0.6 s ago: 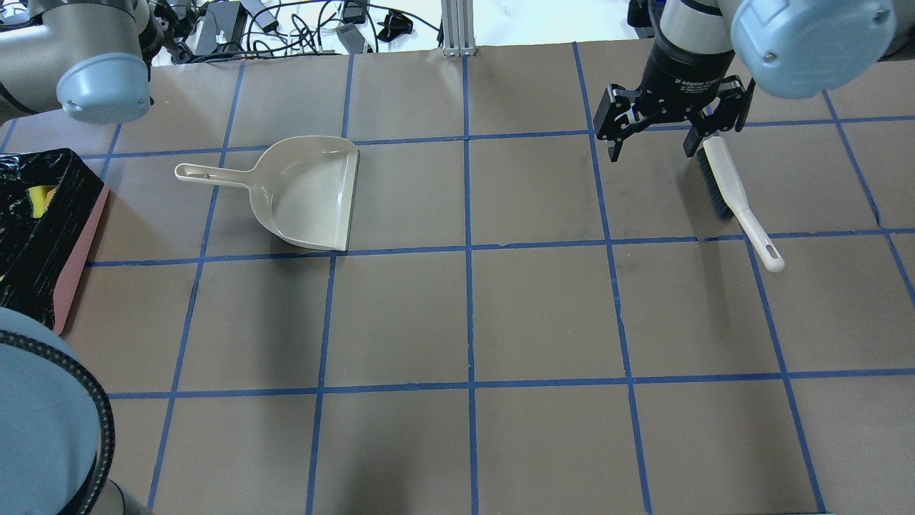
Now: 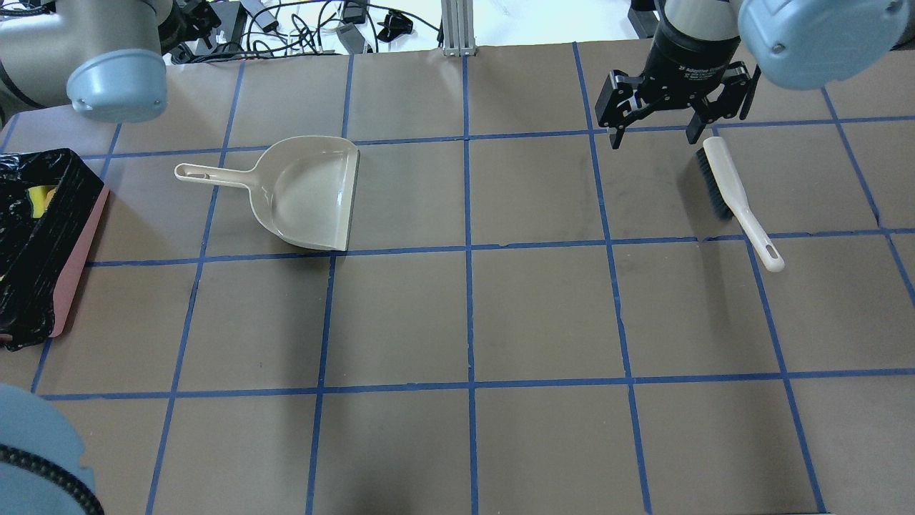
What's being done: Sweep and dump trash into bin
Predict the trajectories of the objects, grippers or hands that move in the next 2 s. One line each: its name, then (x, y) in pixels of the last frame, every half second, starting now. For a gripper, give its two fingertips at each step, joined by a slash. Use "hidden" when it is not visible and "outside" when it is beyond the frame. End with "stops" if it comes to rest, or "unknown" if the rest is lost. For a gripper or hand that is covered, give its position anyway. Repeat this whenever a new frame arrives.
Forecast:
robot's left gripper: (156, 80)/(205, 45) (172, 87)/(237, 69) (245, 119)/(311, 112) (267, 146)/(332, 149) (262, 159)/(328, 163)
robot's right gripper: (616, 144)/(686, 140) (615, 135)/(685, 132) (625, 144)/(696, 139) (636, 149)/(711, 143) (637, 149)/(713, 144)

